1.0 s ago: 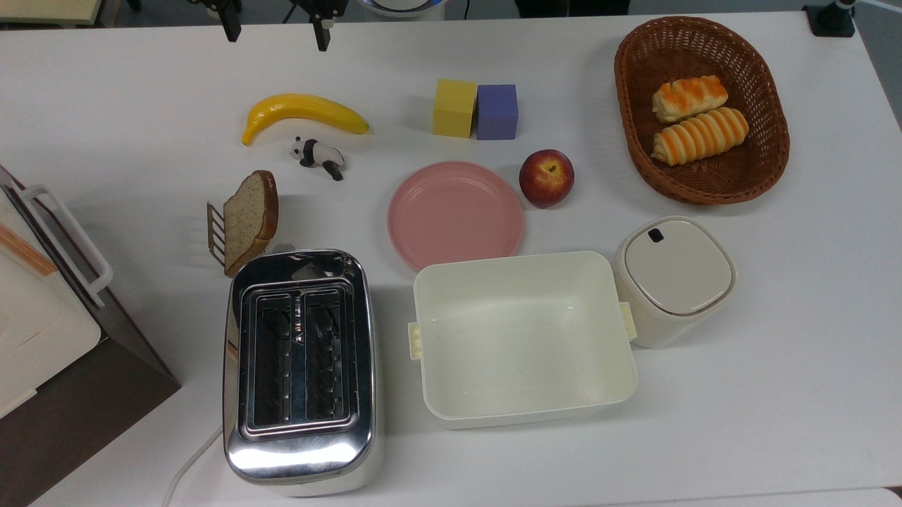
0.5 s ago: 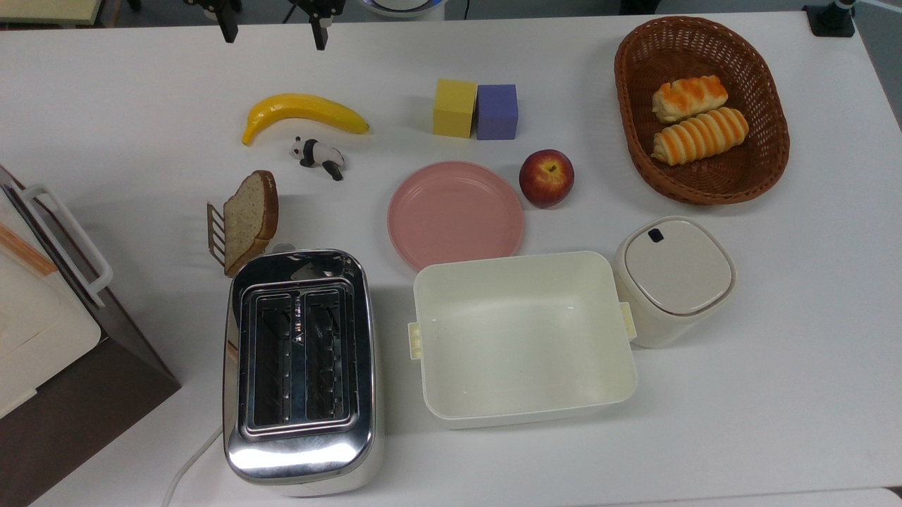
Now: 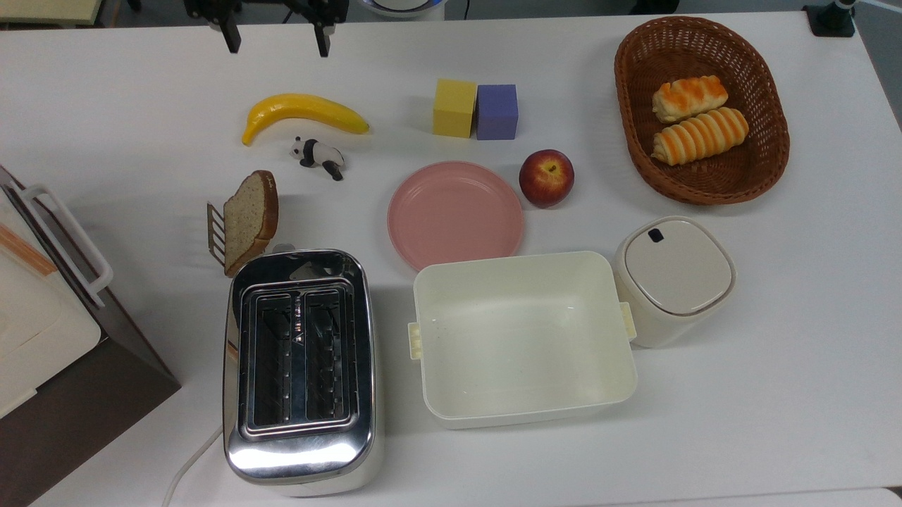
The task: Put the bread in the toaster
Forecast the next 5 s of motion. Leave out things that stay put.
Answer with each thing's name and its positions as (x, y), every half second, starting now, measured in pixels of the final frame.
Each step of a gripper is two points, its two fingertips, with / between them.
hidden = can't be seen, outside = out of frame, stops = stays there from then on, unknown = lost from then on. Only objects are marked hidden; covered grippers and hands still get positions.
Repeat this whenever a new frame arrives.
slice of bread: (249, 223) (249, 223) (249, 223) (249, 223) (249, 223) (249, 223) (241, 221) (215, 212) (203, 197) (257, 214) (306, 259)
gripper: (240, 47)/(322, 51) (241, 94)/(319, 96) (237, 170)/(309, 172) (224, 176)/(294, 180) (220, 178)/(288, 182) (226, 187)/(284, 190) (250, 192)/(260, 193) (226, 184)/(237, 185) (202, 145)/(214, 147) (260, 169)/(273, 171) (319, 213)/(333, 214)

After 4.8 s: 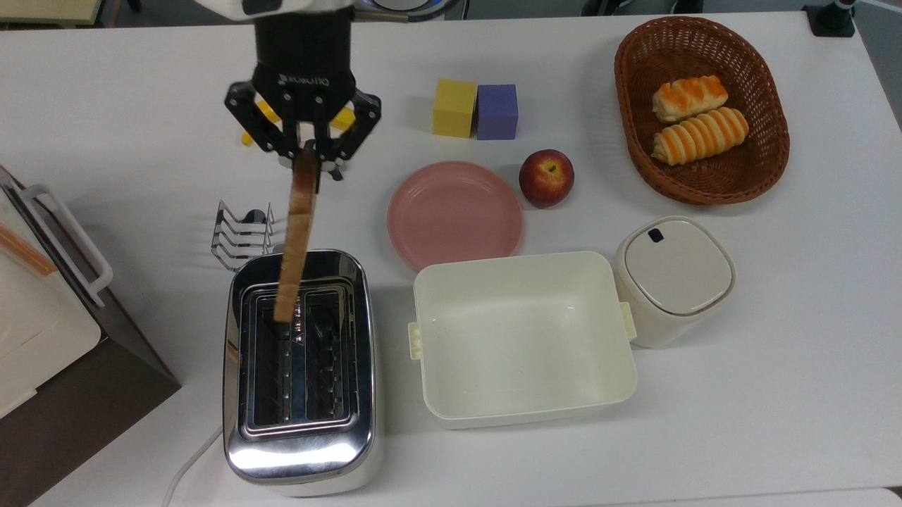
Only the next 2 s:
slice of bread: (297, 234) (319, 296) (323, 314) (329, 337) (334, 358)
gripper: (299, 187)/(312, 188) (319, 248)/(332, 249) (321, 268)/(334, 268) (315, 268)/(350, 268) (283, 255)/(369, 257)

